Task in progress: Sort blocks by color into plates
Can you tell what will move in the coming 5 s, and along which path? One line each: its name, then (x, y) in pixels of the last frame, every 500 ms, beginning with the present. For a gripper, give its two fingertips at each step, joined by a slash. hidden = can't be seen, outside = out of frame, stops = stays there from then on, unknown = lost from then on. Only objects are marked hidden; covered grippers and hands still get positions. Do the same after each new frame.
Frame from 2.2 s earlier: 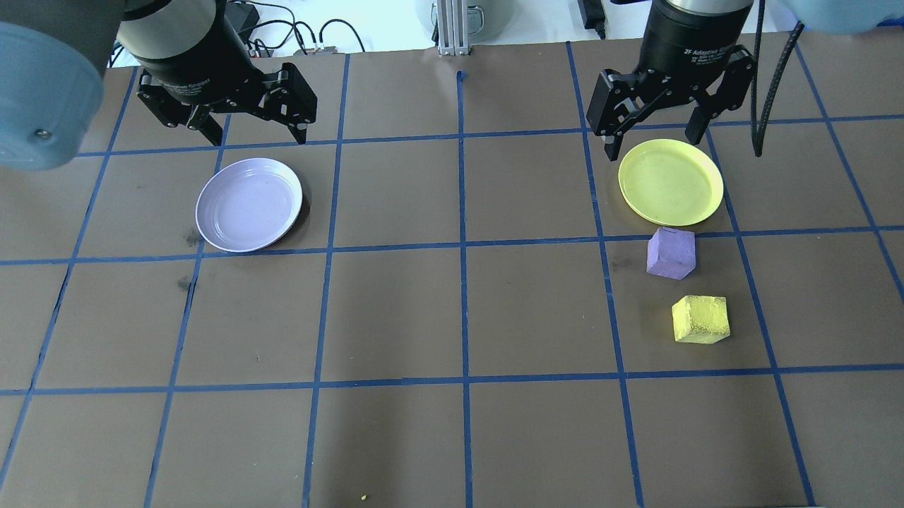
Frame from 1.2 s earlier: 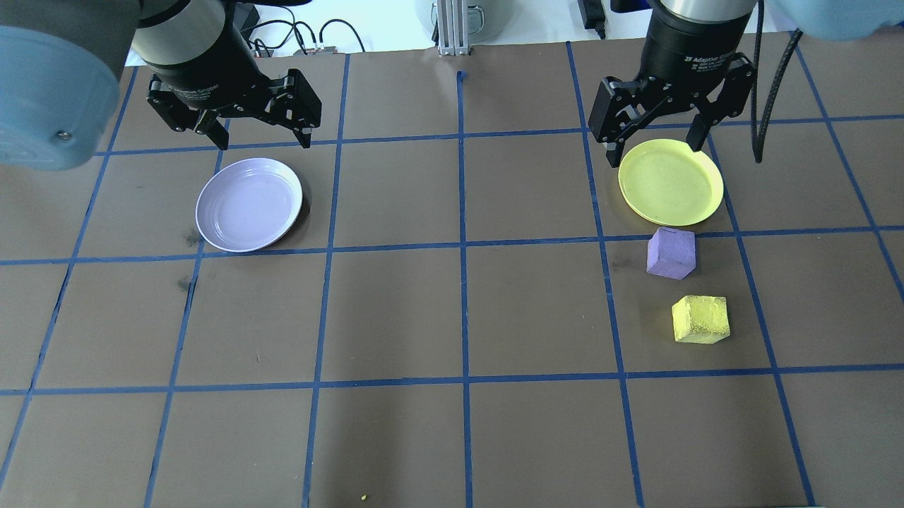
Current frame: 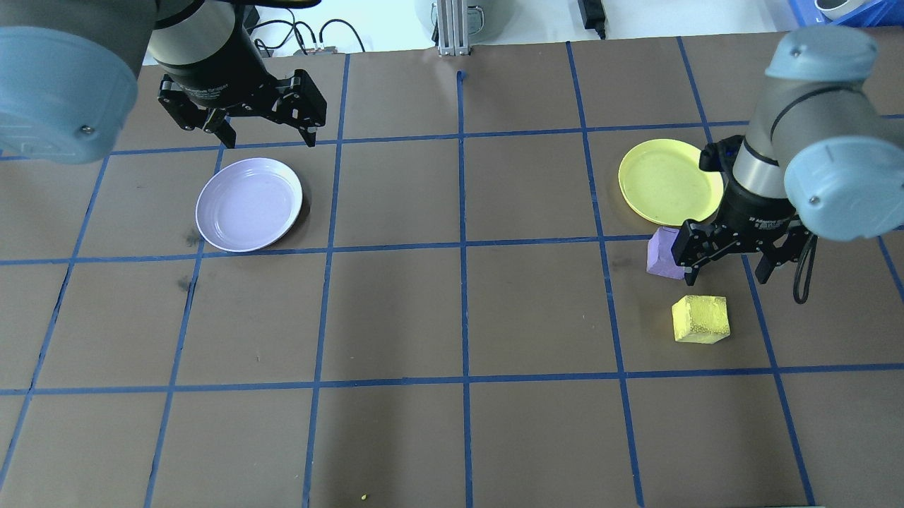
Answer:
yellow block: (701, 319) (700, 319) (703, 311) (717, 276) (720, 221) (679, 179) stops
purple block: (671, 253) (671, 253) (671, 253) (671, 253) (671, 253) (671, 253) (671, 253) (671, 253) (671, 253) (671, 252) (632, 252)
robot's right gripper: (686, 308)/(750, 308) (685, 334)/(717, 335) (691, 327)/(714, 327) (710, 286)/(740, 287) (710, 228)/(742, 228) (665, 186)/(694, 184) (656, 184)/(709, 180) (659, 180)/(713, 178) (648, 218)/(701, 221) (656, 261)/(682, 262) (632, 255)/(660, 257)

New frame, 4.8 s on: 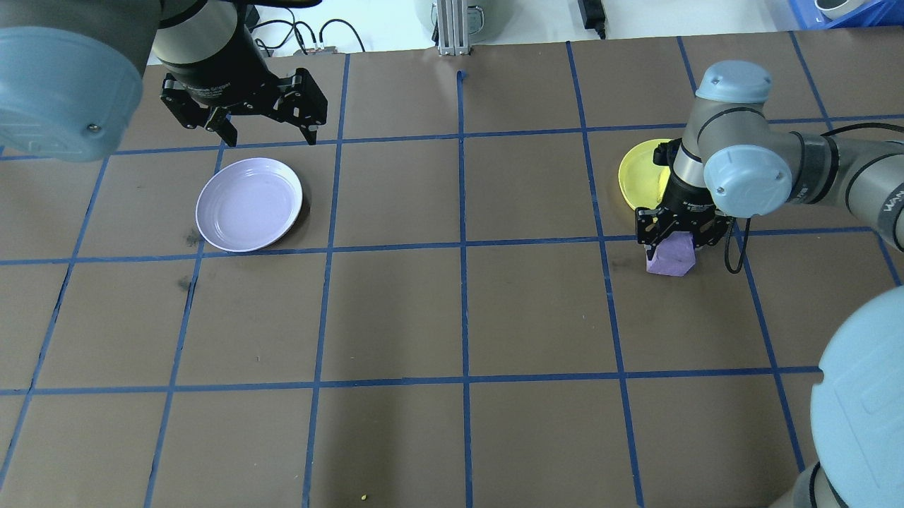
purple block: (671, 251) (575, 254) (436, 280) (412, 287) (401, 291) stops
robot's left gripper: (237, 141)/(311, 139) (237, 140)/(310, 138) (236, 140)/(310, 139) (239, 136)/(312, 134) (236, 136)/(308, 132) (277, 178)/(343, 164) (338, 232)/(400, 220) (356, 263)/(413, 258) (377, 275)/(430, 271) (384, 295)/(427, 292) (403, 294)/(403, 294)
robot's right gripper: (654, 259)/(681, 260) (561, 260)/(590, 261) (414, 284)/(453, 284) (371, 291)/(425, 289) (404, 255)/(458, 257) (524, 198)/(584, 204) (631, 169)/(710, 172) (633, 151)/(717, 160) (615, 149)/(696, 155) (612, 166)/(692, 163) (612, 171)/(691, 168)

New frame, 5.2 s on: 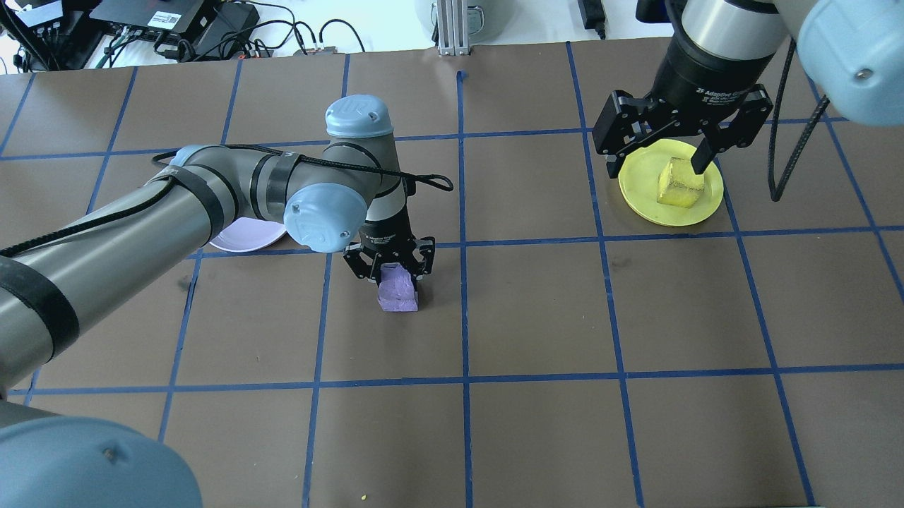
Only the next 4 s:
purple block: (398, 286) (356, 233) (272, 176) (236, 170) (242, 178) (249, 185) stops
robot's left gripper: (399, 291)/(399, 291) (360, 237)/(360, 237) (268, 170)/(268, 170) (223, 168)/(248, 174) (215, 168)/(260, 178) (195, 148)/(245, 159) (177, 133)/(240, 138) (209, 137)/(282, 135) (200, 135)/(278, 131)

